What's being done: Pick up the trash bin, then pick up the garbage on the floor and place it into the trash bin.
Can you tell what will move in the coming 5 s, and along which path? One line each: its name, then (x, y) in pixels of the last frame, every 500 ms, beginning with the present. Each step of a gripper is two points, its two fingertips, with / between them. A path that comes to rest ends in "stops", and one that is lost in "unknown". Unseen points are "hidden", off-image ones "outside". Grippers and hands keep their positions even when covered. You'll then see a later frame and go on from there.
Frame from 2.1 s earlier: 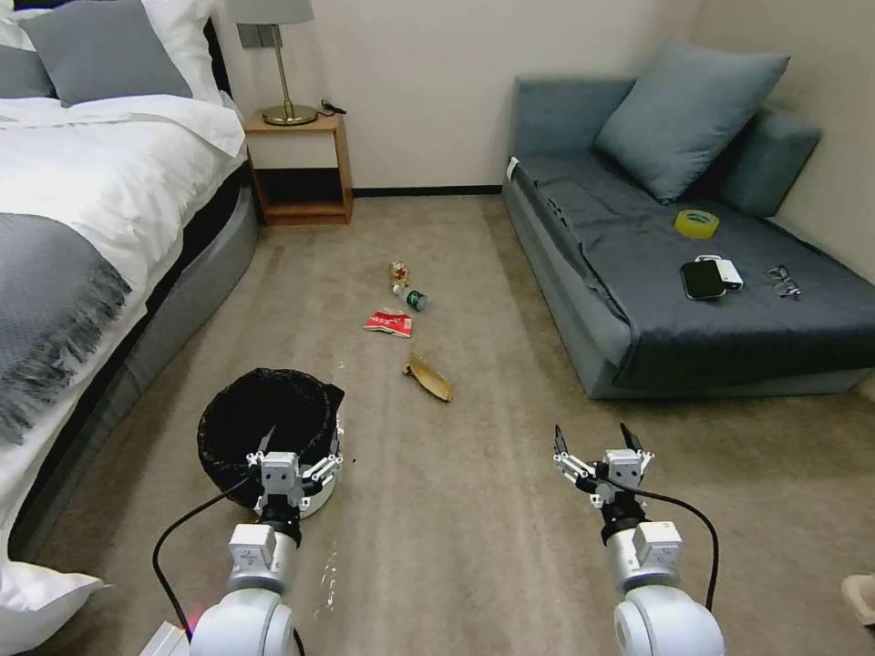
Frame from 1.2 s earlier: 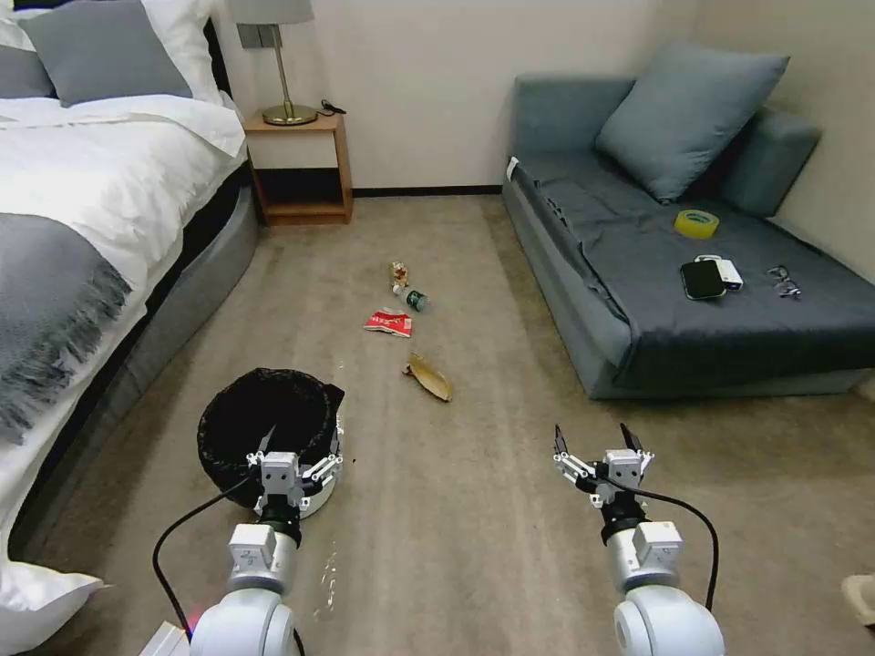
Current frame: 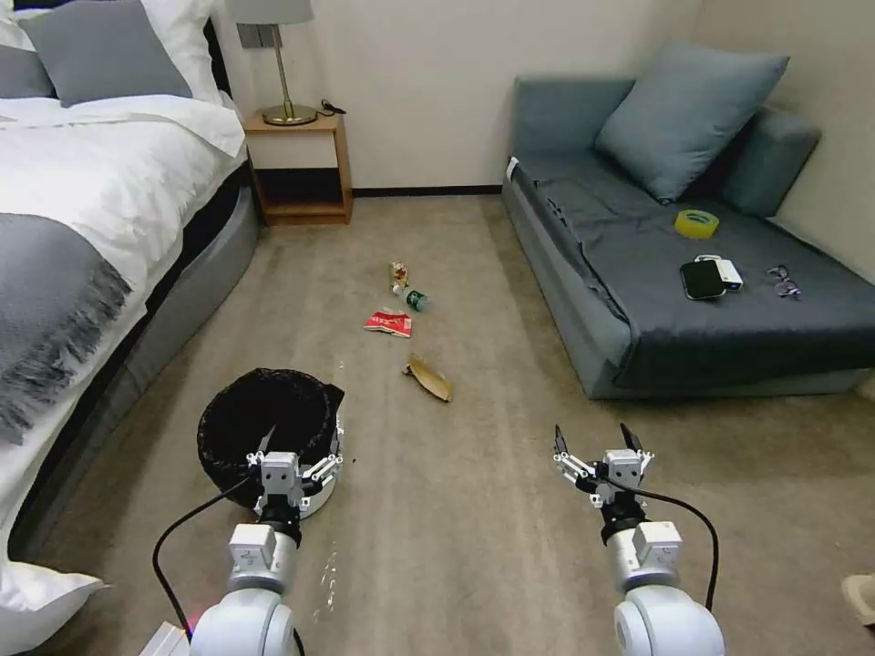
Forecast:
trash bin with black liner: (271, 444) (271, 444) (271, 444) (271, 444) (271, 444) (271, 444) (267, 441) (255, 433) (243, 425) (237, 431) (231, 437)
robot's left gripper: (275, 433)/(337, 435) (259, 427)/(324, 422) (216, 432)/(285, 419) (147, 465)/(210, 434) (182, 456)/(235, 426) (198, 474)/(244, 443) (223, 468)/(243, 453) (229, 460)/(230, 459) (187, 432)/(189, 431) (165, 451)/(167, 450) (160, 452)/(162, 451)
robot's right gripper: (622, 429)/(559, 431) (631, 418)/(564, 419) (693, 392)/(611, 382) (680, 387)/(601, 379) (676, 386)/(599, 378) (675, 383)/(599, 375) (676, 377)/(600, 369) (676, 373)/(600, 366) (687, 356)/(610, 347) (687, 346)/(610, 341) (687, 347)/(609, 344)

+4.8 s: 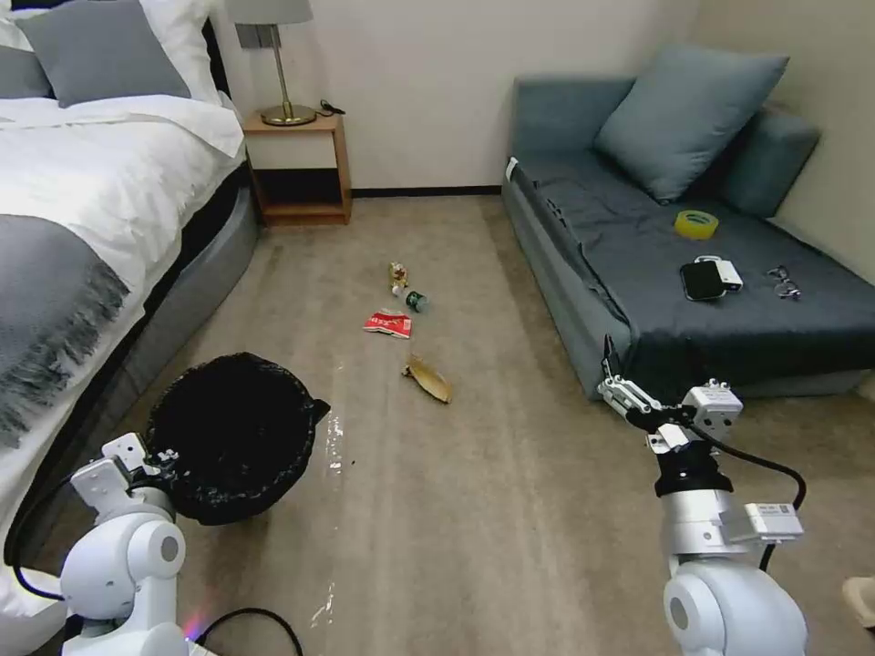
trash bin with black liner: (234, 437) (227, 437) (220, 437) (217, 435) (211, 436) (218, 430) (217, 434) (200, 449) (187, 456) stops
crumpled brown paper: (428, 380) (428, 419) (428, 458) (428, 501) (428, 524) (428, 528) (428, 529) (428, 529) (427, 529) (426, 511) (426, 488)
red snack wrapper: (388, 324) (385, 353) (382, 381) (378, 411) (375, 427) stops
plastic bottle with green label: (412, 299) (411, 324) (410, 348) (408, 373) (407, 386) stops
yellow snack wrapper: (398, 275) (396, 295) (394, 316) (392, 336) (390, 348) stops
robot's left gripper: (162, 452)/(164, 451) (154, 453)/(156, 452) (147, 456)/(149, 454) (147, 453)/(149, 452) (137, 456)/(139, 455) (146, 451)/(147, 450) (146, 452)/(148, 451) (123, 470)/(125, 469) (108, 478)/(110, 476) stops
robot's right gripper: (686, 346)/(609, 343) (686, 350)/(607, 349) (678, 353)/(598, 353) (666, 352)/(588, 353) (626, 353)/(553, 357) (550, 362)/(489, 371) (466, 480)/(422, 500) (450, 513)/(411, 541) (441, 513)/(407, 540) (434, 521)/(421, 532) (429, 526)/(429, 526)

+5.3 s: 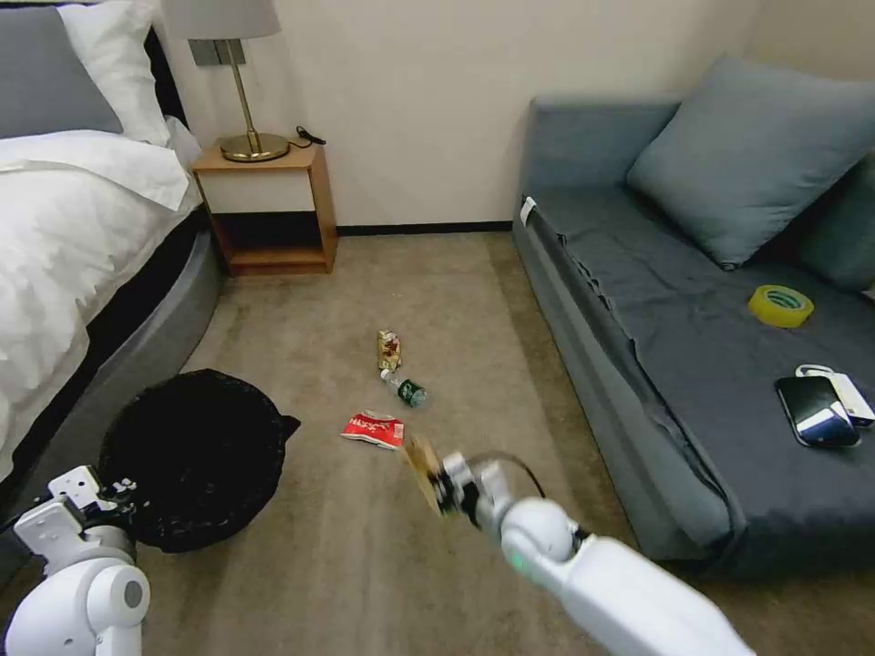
trash bin with black liner: (195, 461) (205, 462) (214, 463) (221, 464) (214, 458) (205, 454) (201, 453) (197, 453) (193, 453) (187, 454) (181, 456)
crumpled brown paper: (425, 474) hidden hidden hidden (237, 473) (238, 476) (235, 477) (232, 476) (229, 476) (224, 477) (220, 478)
red snack wrapper: (375, 429) (375, 429) (375, 429) (375, 429) (375, 429) (375, 429) (372, 455) (368, 487) (365, 515) (363, 528) (362, 541)
plastic bottle with green label: (406, 388) (406, 388) (406, 388) (406, 388) (406, 388) (406, 388) (405, 409) (403, 435) (402, 459) (402, 470) (402, 481)
yellow snack wrapper: (390, 350) (390, 350) (390, 350) (390, 350) (390, 350) (390, 350) (388, 367) (386, 388) (384, 406) (383, 415) (382, 423)
robot's left gripper: (117, 480)/(119, 478) (134, 480)/(136, 479) (146, 484)/(148, 483) (148, 481)/(150, 480) (137, 475)/(139, 474) (126, 472)/(128, 471) (124, 472)/(126, 471) (120, 472)/(122, 471) (112, 472)/(115, 471) (114, 468)/(116, 467) (107, 472)/(109, 471)
robot's right gripper: (432, 477)/(432, 477) (277, 423)/(276, 423) (230, 470)/(226, 473) (261, 420)/(220, 439) (468, 282)/(405, 302) (592, 347)/(517, 352) (581, 357)/(506, 363) (576, 355)/(502, 362) (561, 358)/(491, 366) (499, 349)/(439, 361) (397, 426)/(362, 466)

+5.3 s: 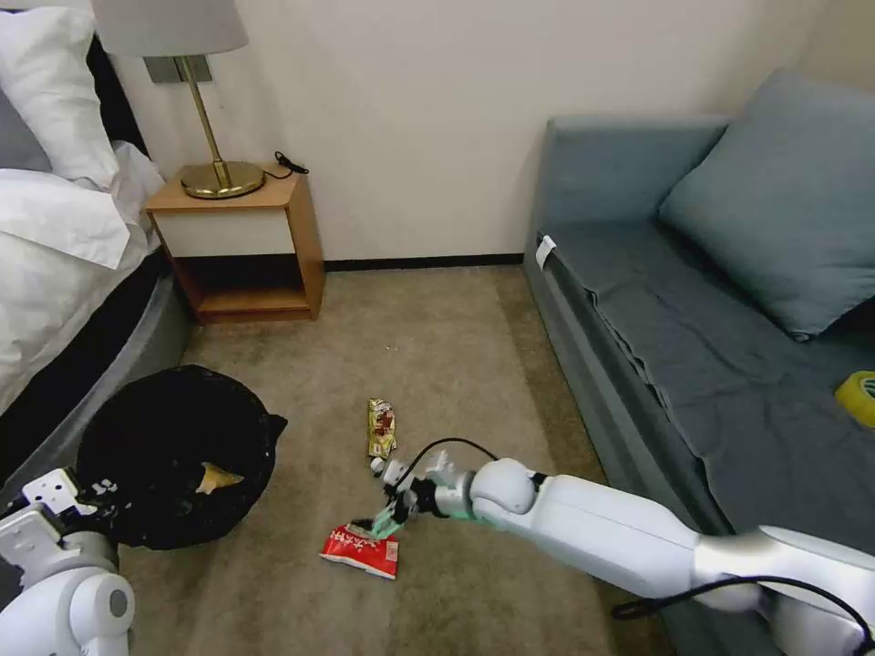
trash bin with black liner: (178, 456) (173, 458) (168, 459) (166, 460) (169, 460) (177, 462) (188, 463) (200, 465) (203, 465) (206, 466) (198, 466)
crumpled brown paper: (217, 478) (213, 479) (209, 479) (209, 480) (211, 481) hidden hidden hidden hidden (245, 480) (237, 480)
red snack wrapper: (361, 549) (361, 549) (361, 549) (359, 547) (354, 540) (314, 518) (252, 486) (190, 454) (211, 458) (232, 462) (224, 459)
robot's left gripper: (95, 479)/(98, 478) (83, 484)/(85, 483) (81, 486)/(83, 484) (82, 485)/(84, 484) (85, 486)/(88, 485) (97, 489)/(100, 488) (113, 491)/(115, 490) (121, 486)/(123, 485) (125, 485)/(127, 484) (128, 487)/(129, 485) (117, 487)/(119, 486)
robot's right gripper: (377, 480)/(355, 527) (369, 523)/(352, 575) (385, 511)/(370, 559) (389, 523)/(381, 550) (380, 535)/(380, 536) (373, 462)/(373, 462) (270, 385)/(269, 385) (228, 450)/(227, 450) (241, 432)/(222, 454) (322, 326)/(270, 360) (565, 303)/(498, 314)

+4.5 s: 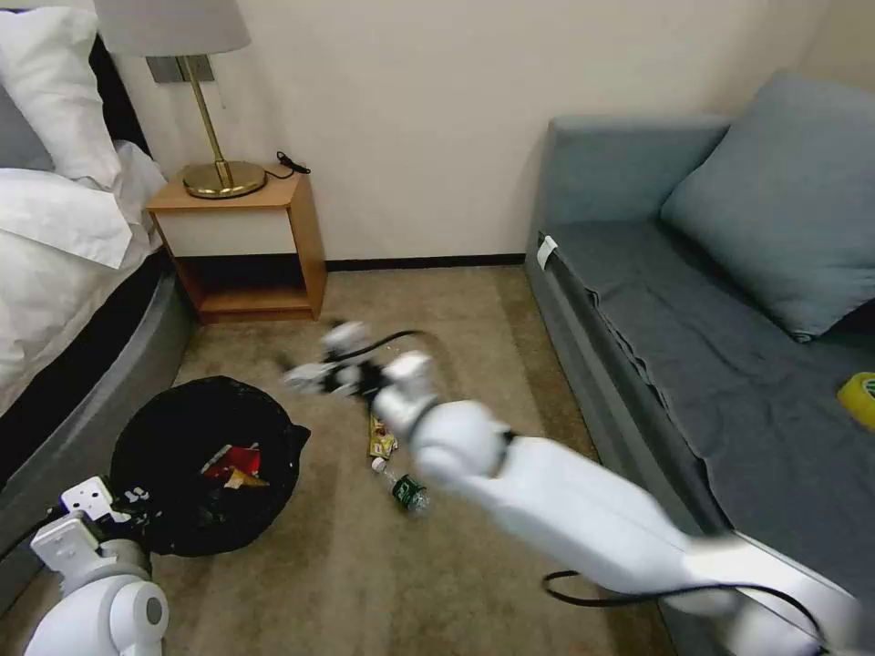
plastic bottle with green label: (402, 488) (402, 488) (402, 488) (401, 507) (401, 525) (401, 525) (401, 525) (401, 525) (401, 525) (396, 519) (392, 514)
yellow snack wrapper: (381, 428) (381, 428) (381, 428) (381, 443) (379, 456) stops
robot's left gripper: (128, 487)/(129, 485) (117, 487)/(119, 486) (113, 484)/(115, 483) (110, 484)/(113, 483) (112, 484)/(114, 483) (117, 485)/(119, 484) stops
robot's right gripper: (322, 326)/(270, 360) (565, 303)/(498, 314) (574, 372)/(504, 375) (562, 363)/(494, 369) (498, 353)/(440, 367) (440, 427)/(402, 456) (411, 488)/(383, 527) (419, 502)/(392, 542) (422, 511)/(396, 551) (413, 519)/(399, 541) (404, 513)/(399, 521)

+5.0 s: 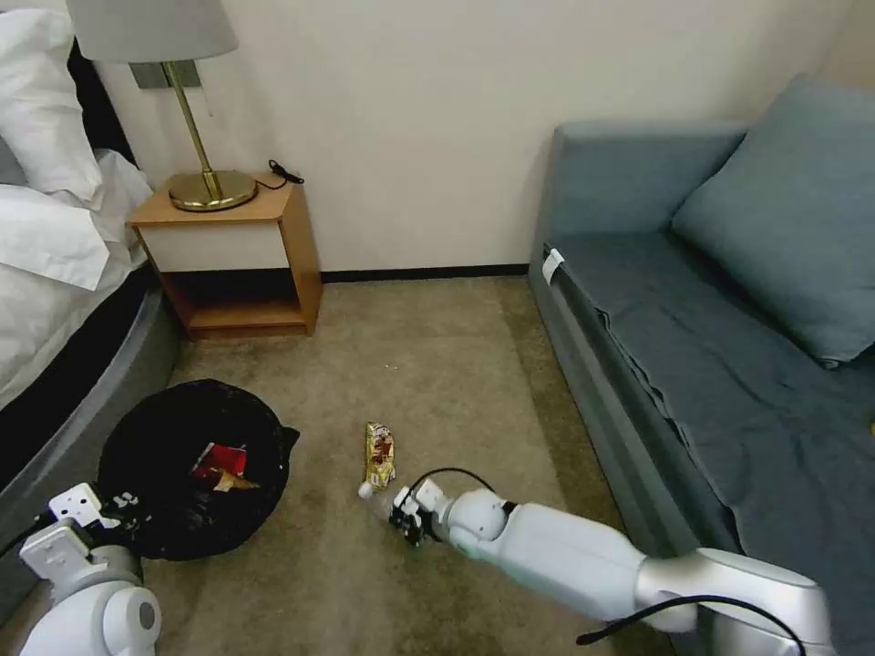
trash bin with black liner: (194, 469) (205, 469) (216, 470) (218, 470) (218, 469) (218, 468) (218, 465) (219, 461) (213, 461) stops
crumpled brown paper: (234, 481) hidden hidden hidden hidden hidden (255, 482) (256, 478) stops
red snack wrapper: (221, 462) (230, 463) (238, 465) (241, 466) (246, 468) (250, 470) (253, 470) (254, 465) stops
plastic bottle with green label: (392, 514) (310, 473) (228, 432) (227, 459) (230, 468) (234, 472) (237, 472) (238, 467) (232, 467) stops
yellow snack wrapper: (379, 456) (379, 456) (379, 456) (379, 456) (379, 456) (379, 456) (379, 456) (379, 456) (377, 483) (375, 503) (373, 520)
robot's left gripper: (116, 491)/(118, 490) (136, 491)/(138, 490) (141, 486)/(143, 485) (143, 485)/(145, 484) (140, 485)/(142, 484) (140, 489)/(142, 488) (144, 486)/(146, 485) (144, 479)/(146, 478) (134, 481)/(136, 480) stops
robot's right gripper: (404, 513)/(399, 521) (377, 391)/(368, 398) (246, 449)/(235, 458) (241, 454)/(207, 479) (260, 436)/(203, 477) (274, 316)/(205, 344) (503, 245)/(435, 260) (532, 376)/(467, 384) (518, 375)/(454, 385) (507, 373)/(445, 385) (491, 364)/(430, 374)

